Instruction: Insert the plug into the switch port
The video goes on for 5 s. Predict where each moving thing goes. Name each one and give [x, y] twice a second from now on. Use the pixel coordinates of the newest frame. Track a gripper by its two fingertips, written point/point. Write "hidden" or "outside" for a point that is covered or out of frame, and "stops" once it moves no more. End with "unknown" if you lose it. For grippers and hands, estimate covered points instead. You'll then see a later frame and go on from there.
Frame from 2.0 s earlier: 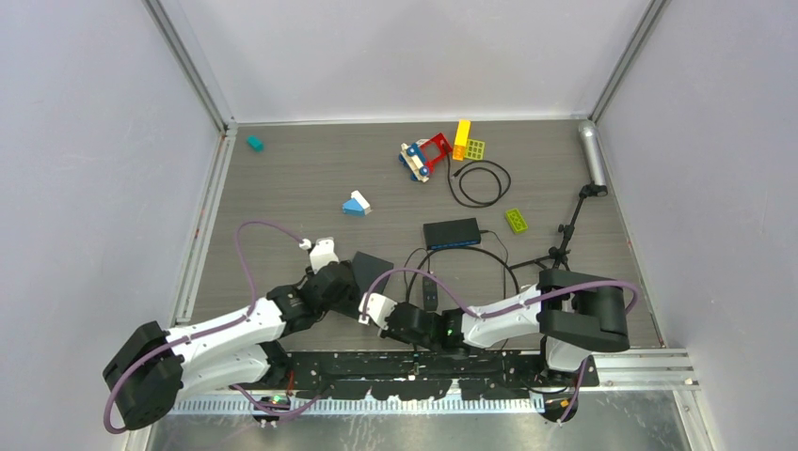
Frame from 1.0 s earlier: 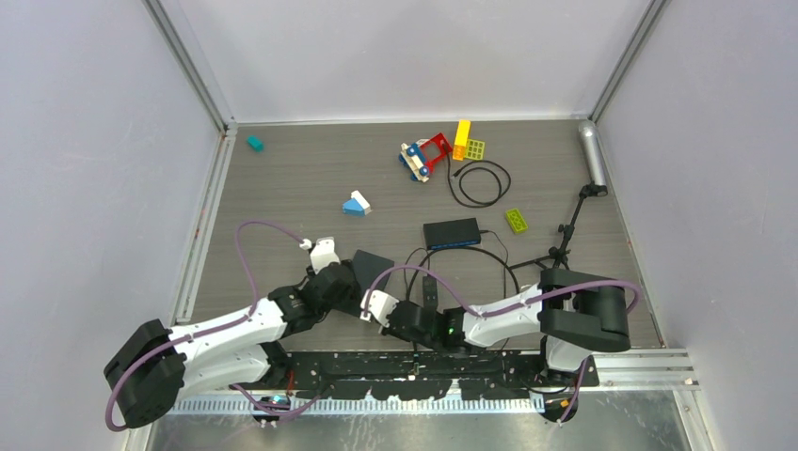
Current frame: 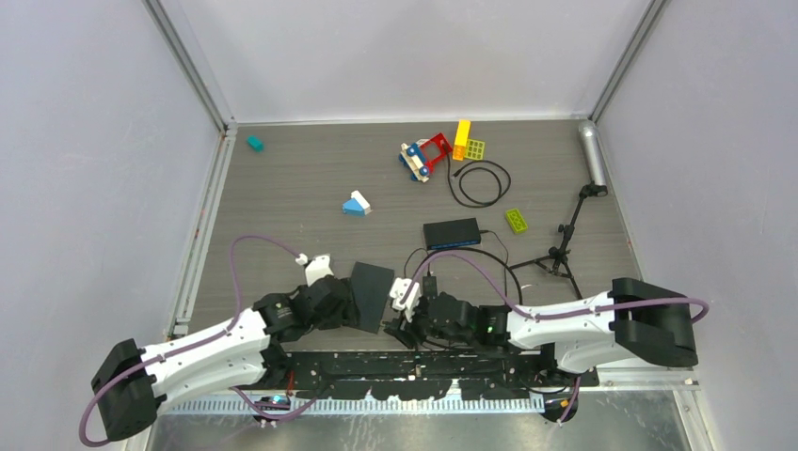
robot's left gripper: [332, 315]/[357, 311] [335, 303]/[362, 299] [338, 306]/[362, 302] [346, 304]/[368, 300] [345, 304]/[368, 300] [341, 302]/[365, 297] [348, 301]/[365, 296] [348, 297]/[363, 294] [343, 295]/[358, 291] [319, 276]/[353, 269] [318, 238]/[353, 233]
robot's right gripper: [386, 329]/[394, 309] [395, 338]/[401, 318] [390, 331]/[393, 320] [388, 330]/[390, 321] [388, 328]/[389, 322] [392, 329]/[394, 324] [391, 328]/[393, 323] [389, 324]/[390, 319] [385, 321]/[387, 317] [391, 332]/[392, 326] [382, 295]/[398, 273]

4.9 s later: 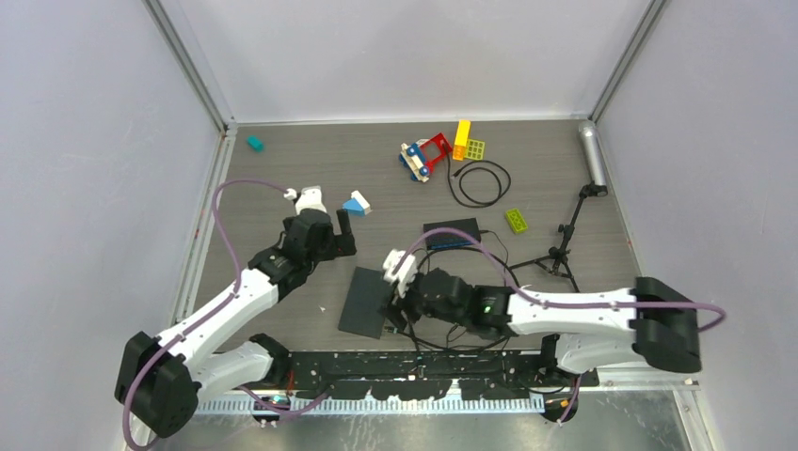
short black ethernet cable: [479, 182] [479, 182] [479, 182] [479, 182] [479, 182] [478, 183] [481, 188] [480, 216] [478, 245] [476, 273] [473, 289]
robot's left gripper: [316, 242]/[351, 237] [348, 242]/[376, 243] [372, 258]/[396, 265] [354, 255]/[381, 260] [346, 254]/[374, 258] [347, 251]/[374, 256] [345, 250]/[373, 254] [340, 243]/[368, 247] [347, 231]/[365, 251] [415, 244]/[428, 282] [409, 245]/[421, 293]
robot's right gripper: [380, 309]/[393, 285] [430, 265]/[449, 259] [436, 280]/[459, 276] [467, 202]/[488, 206] [438, 175]/[456, 172] [442, 164]/[456, 162] [451, 167]/[451, 167] [484, 170]/[484, 170] [487, 249]/[487, 249] [481, 262]/[481, 261] [463, 270]/[463, 270]

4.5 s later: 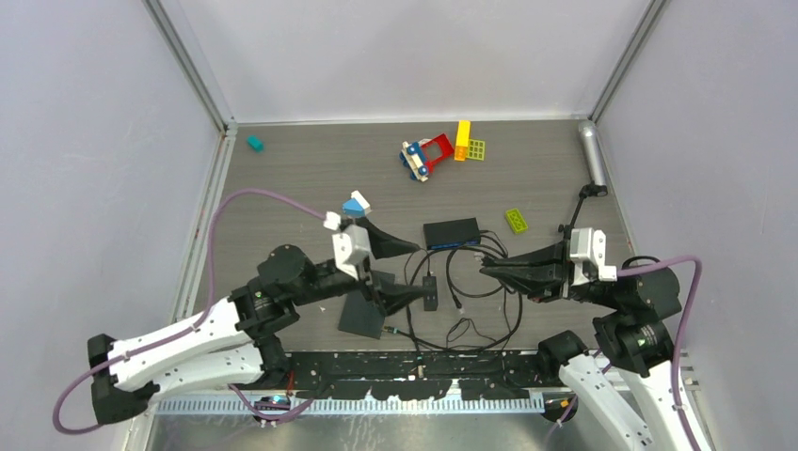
short black ethernet cable: [476, 275] [472, 289] [468, 303] [468, 307] [468, 307] [466, 309] [463, 313] [460, 312] [455, 305] [456, 298] [460, 299]
robot's left gripper: [418, 246]/[430, 285] [408, 244]/[420, 292] [419, 255]/[418, 293] [414, 280]/[403, 315] [426, 280]/[419, 301] [424, 286]/[423, 290] [420, 287]/[419, 292] [413, 291]/[413, 296] [409, 283]/[410, 288] [390, 257]/[406, 302] [337, 259]/[372, 276]
robot's right gripper: [481, 262]/[481, 261] [463, 272]/[463, 271] [440, 301]/[440, 301] [440, 300]/[440, 300] [439, 302]/[439, 302] [439, 302]/[439, 302] [444, 304]/[441, 283] [433, 290]/[433, 265] [422, 294]/[421, 281] [422, 281]/[422, 281] [484, 173]/[484, 173]

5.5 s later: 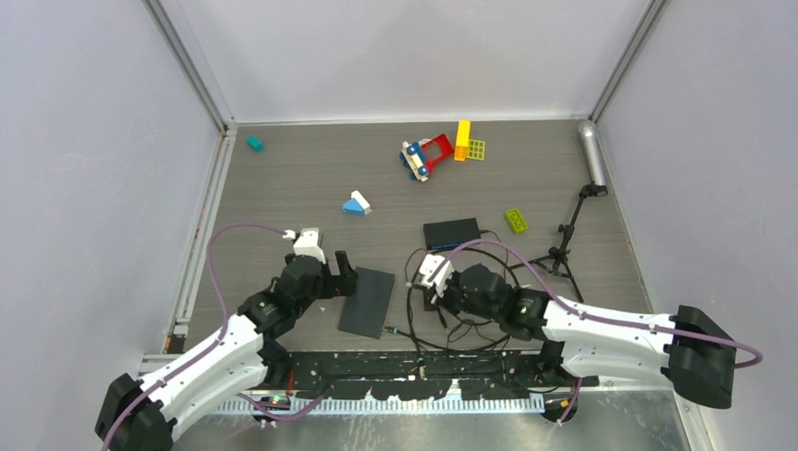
short black ethernet cable: [466, 303] [454, 305] [454, 305] [451, 307] [452, 306] [455, 305] [455, 305] [454, 306] [457, 306] [452, 307] [447, 308]
robot's left gripper: [322, 274]/[355, 272] [331, 278]/[362, 278] [332, 277]/[364, 278] [333, 282]/[365, 283] [337, 282]/[367, 283] [349, 279]/[373, 282] [351, 278]/[375, 281] [352, 278]/[375, 282] [352, 278]/[375, 282] [346, 277]/[372, 278] [323, 272]/[351, 268]
robot's right gripper: [427, 289]/[427, 289] [408, 314]/[408, 314] [406, 315]/[406, 314] [388, 321]/[388, 321] [402, 314]/[402, 314] [406, 320]/[406, 320] [405, 315]/[405, 315] [398, 320]/[398, 320] [414, 313]/[414, 313] [399, 319]/[399, 319] [384, 319]/[384, 319]

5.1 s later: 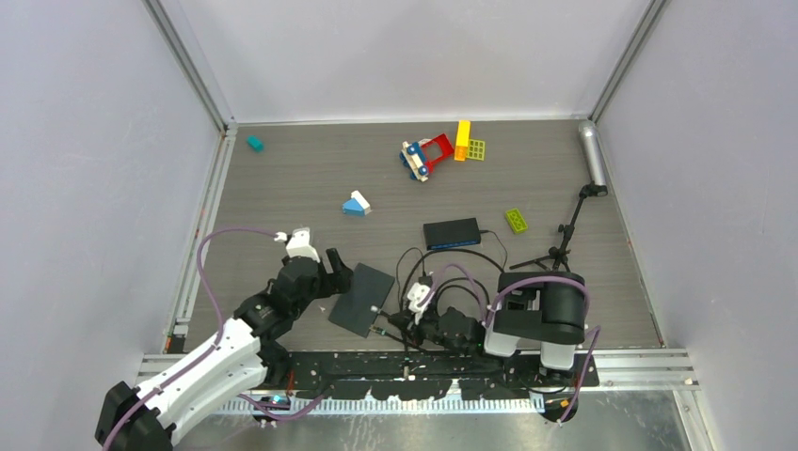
dark grey network switch: [362, 300] [362, 300] [362, 300] [362, 300] [362, 300] [362, 300] [362, 300] [361, 300] [358, 300] [356, 303] [352, 314]
robot's left gripper: [322, 274]/[350, 269] [321, 276]/[349, 272] [330, 275]/[360, 275] [340, 273]/[368, 275] [340, 278]/[368, 280] [342, 283]/[368, 284] [345, 287]/[368, 287] [345, 288]/[366, 288] [343, 291]/[364, 289] [341, 293]/[364, 292] [336, 304]/[360, 300]
robot's right gripper: [389, 316]/[389, 316] [409, 318]/[409, 318] [407, 318]/[407, 317] [399, 322]/[399, 322] [397, 323]/[397, 323] [395, 325]/[395, 325] [395, 322]/[395, 322] [394, 322]/[394, 322] [392, 323]/[392, 322] [392, 321]/[392, 321] [384, 336]/[384, 335]

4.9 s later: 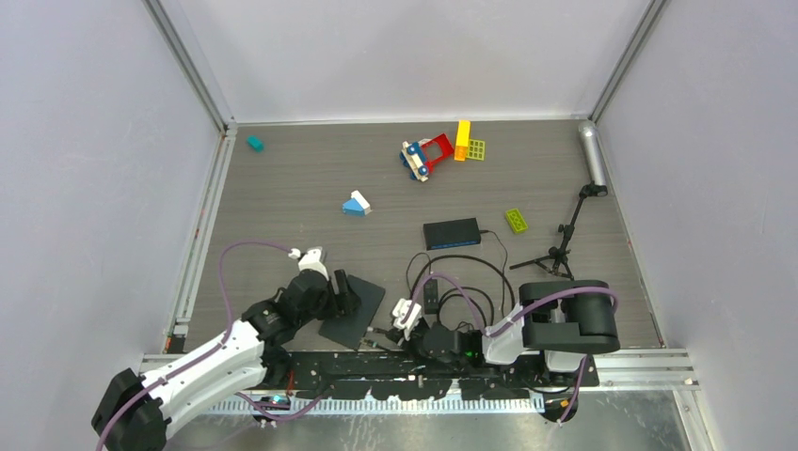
robot's left gripper: [336, 303]/[359, 300] [340, 306]/[363, 303] [331, 306]/[356, 301] [329, 305]/[355, 300] [330, 303]/[356, 299] [330, 303]/[356, 298] [332, 304]/[357, 300] [335, 302]/[358, 299] [338, 297]/[361, 296] [339, 291]/[364, 291] [314, 260]/[348, 257]
robot's right gripper: [387, 332]/[387, 331] [384, 341]/[384, 341] [393, 324]/[393, 324] [400, 323]/[400, 323] [392, 315]/[392, 315] [393, 323]/[393, 323] [392, 323]/[392, 323] [391, 322]/[391, 322] [391, 318]/[391, 318] [389, 312]/[389, 312] [370, 318]/[376, 309]

